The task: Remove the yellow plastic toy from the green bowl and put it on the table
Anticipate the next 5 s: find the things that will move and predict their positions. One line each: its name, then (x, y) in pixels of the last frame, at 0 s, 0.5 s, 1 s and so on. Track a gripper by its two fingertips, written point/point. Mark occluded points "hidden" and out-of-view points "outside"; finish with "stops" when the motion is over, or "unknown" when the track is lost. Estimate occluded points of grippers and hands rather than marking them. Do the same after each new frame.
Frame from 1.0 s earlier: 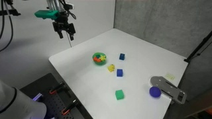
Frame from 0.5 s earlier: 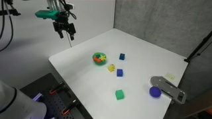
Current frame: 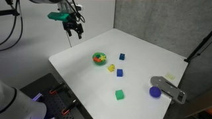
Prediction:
yellow spiky plastic toy: (103, 58) (103, 58) (103, 58) (103, 58) (103, 58) (102, 58) (102, 58) (103, 55) (103, 52) (99, 66) (95, 80)
gripper: (80, 39)/(71, 37) (90, 41)/(82, 38) (98, 46)/(91, 42) (103, 49)/(96, 46) (106, 54)/(99, 51) (106, 57)/(99, 55) (105, 59)/(100, 58) (104, 57)/(101, 56) (105, 51)/(102, 51) (109, 56)/(106, 55) (110, 61)/(103, 59)

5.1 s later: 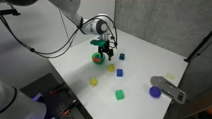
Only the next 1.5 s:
gripper: (110, 61)/(103, 58) (103, 53)/(96, 51) (94, 45)/(87, 41) (91, 41)/(84, 36)

